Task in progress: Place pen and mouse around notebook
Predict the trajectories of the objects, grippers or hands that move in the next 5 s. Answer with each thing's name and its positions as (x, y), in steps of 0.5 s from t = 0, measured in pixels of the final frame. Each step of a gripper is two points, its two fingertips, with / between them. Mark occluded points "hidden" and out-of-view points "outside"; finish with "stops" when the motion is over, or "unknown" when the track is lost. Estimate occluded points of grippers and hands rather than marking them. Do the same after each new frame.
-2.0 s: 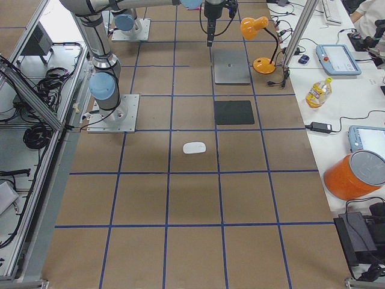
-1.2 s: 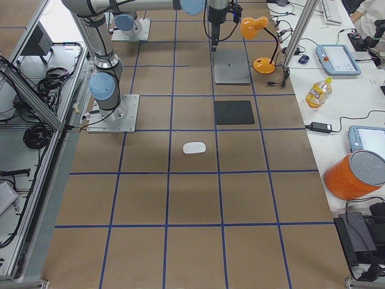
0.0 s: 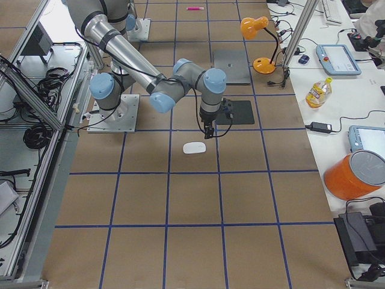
white computer mouse: (194, 148) (194, 148) (194, 148) (197, 145) (204, 138) (212, 130) (219, 124) (226, 118) (233, 113) stops
right gripper: (208, 139)/(208, 132) (204, 145)/(205, 137) (201, 150)/(201, 141) (201, 152)/(201, 142) (209, 144)/(209, 135) (216, 136)/(216, 127) (223, 129)/(223, 121) (231, 123)/(230, 115) (238, 118)/(237, 109) (239, 110)/(239, 103) (227, 82)/(227, 76)

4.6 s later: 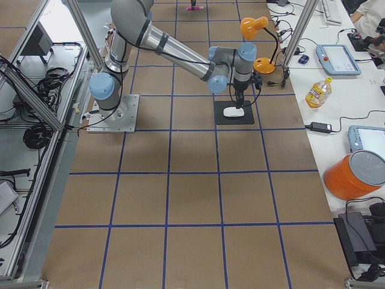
pink pen: (195, 8) hidden hidden hidden hidden (199, 41) (198, 50) (198, 58) (198, 61) (199, 64) (200, 65)
right gripper: (239, 108)/(239, 101) (224, 75)/(224, 70) (214, 53)/(214, 48) (213, 49)/(213, 44) stops
left gripper: (193, 10)/(193, 7) outside outside outside outside (198, 42)/(202, 42) (197, 50)/(201, 51) (195, 57)/(200, 57) (195, 57)/(203, 59) (195, 58)/(206, 60) outside

